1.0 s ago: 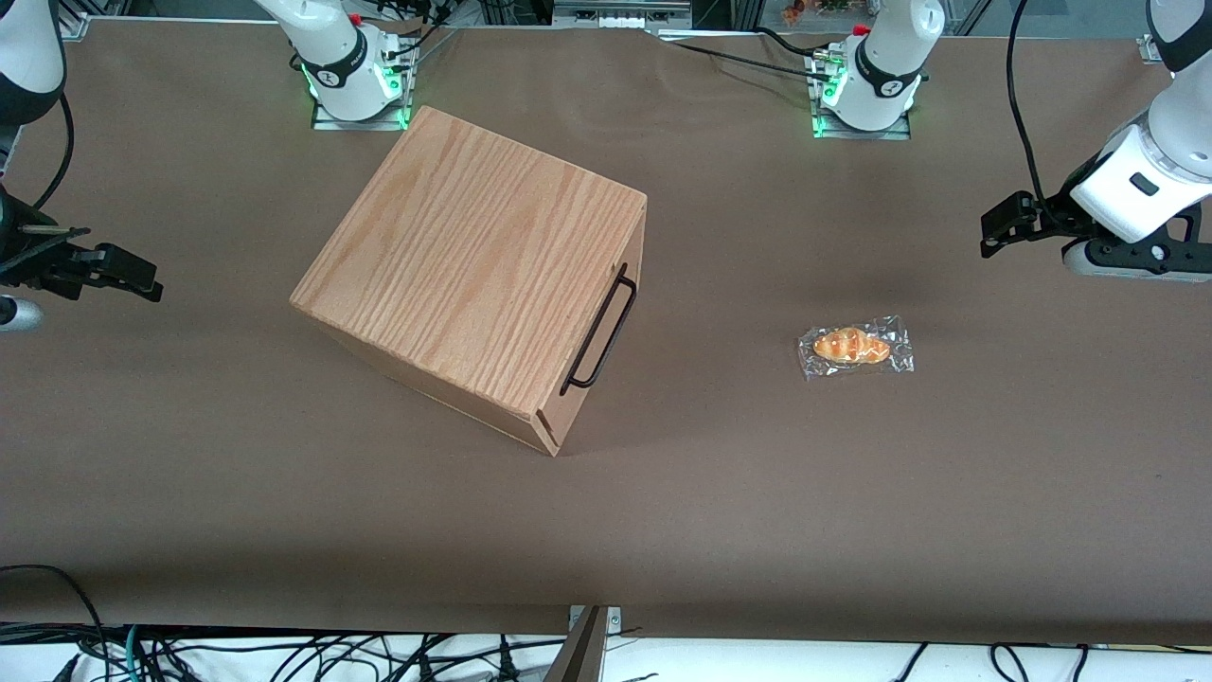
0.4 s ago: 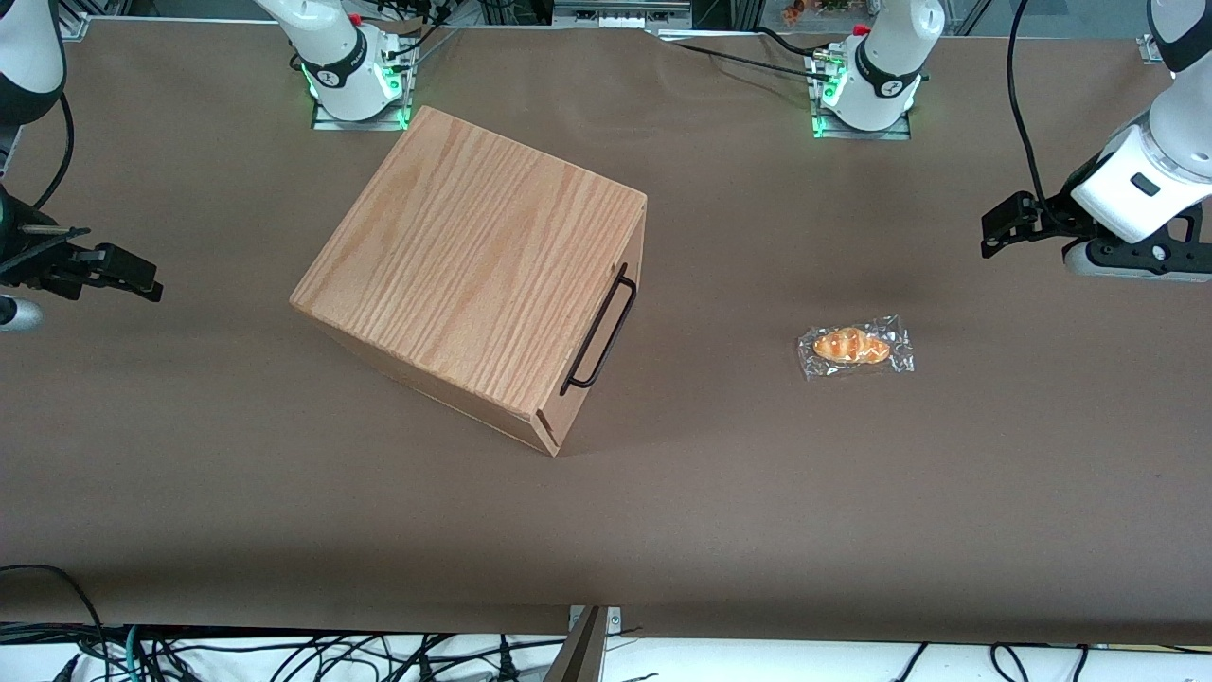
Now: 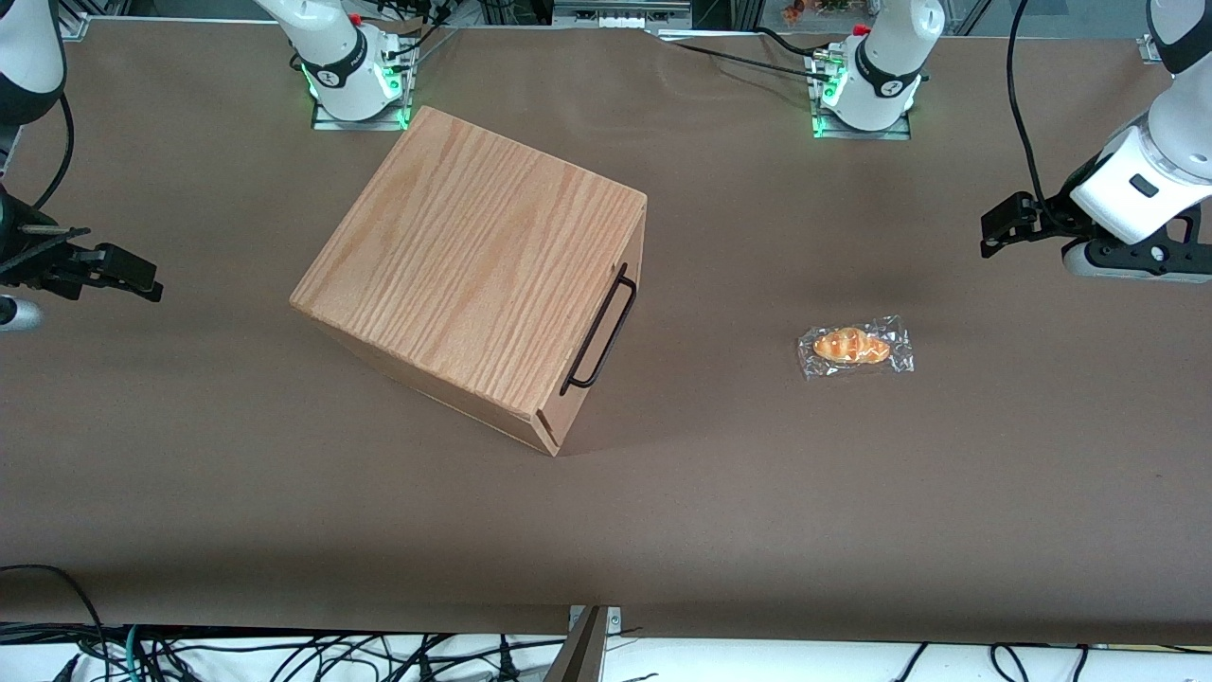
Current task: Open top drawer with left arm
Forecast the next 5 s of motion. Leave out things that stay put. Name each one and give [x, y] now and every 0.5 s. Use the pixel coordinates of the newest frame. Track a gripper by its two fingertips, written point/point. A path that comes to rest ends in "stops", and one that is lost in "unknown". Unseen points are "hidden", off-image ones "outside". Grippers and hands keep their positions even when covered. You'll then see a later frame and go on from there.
gripper: [986, 250]/[1061, 255] [986, 250]/[1061, 255] [986, 249]/[1061, 254] [985, 249]/[1060, 253] [948, 246]/[1020, 254] [862, 250]/[930, 268] [757, 287]/[819, 310] [652, 323]/[710, 346] [601, 325]/[657, 351] [602, 328]/[656, 355] [608, 335]/[661, 361]

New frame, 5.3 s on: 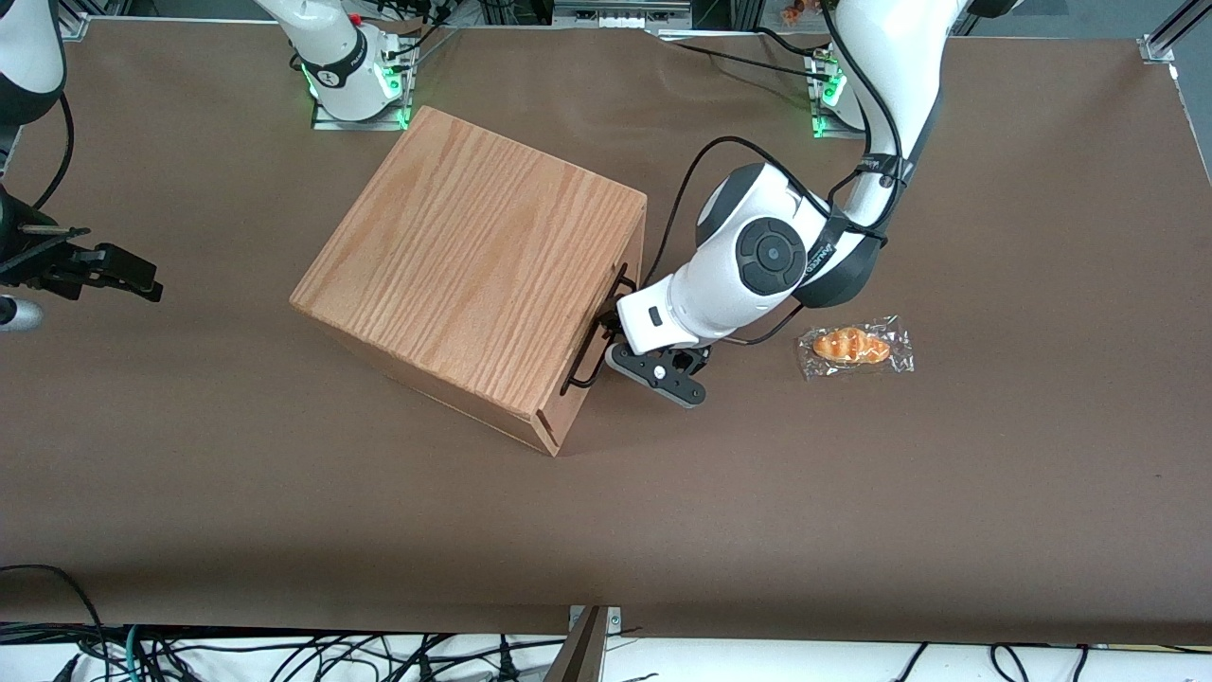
wooden top drawer with black handle: [504, 278] [542, 297] [579, 315] [599, 323] [619, 331] stops
gripper: [608, 335]/[660, 363] [626, 346]/[677, 377] [680, 371]/[731, 403] [694, 378]/[745, 409] [719, 390]/[771, 420] [726, 388]/[777, 419] [734, 382]/[784, 411] [833, 356]/[890, 386] [933, 307]/[1004, 334] [973, 288]/[1054, 299] [978, 255]/[1054, 260]

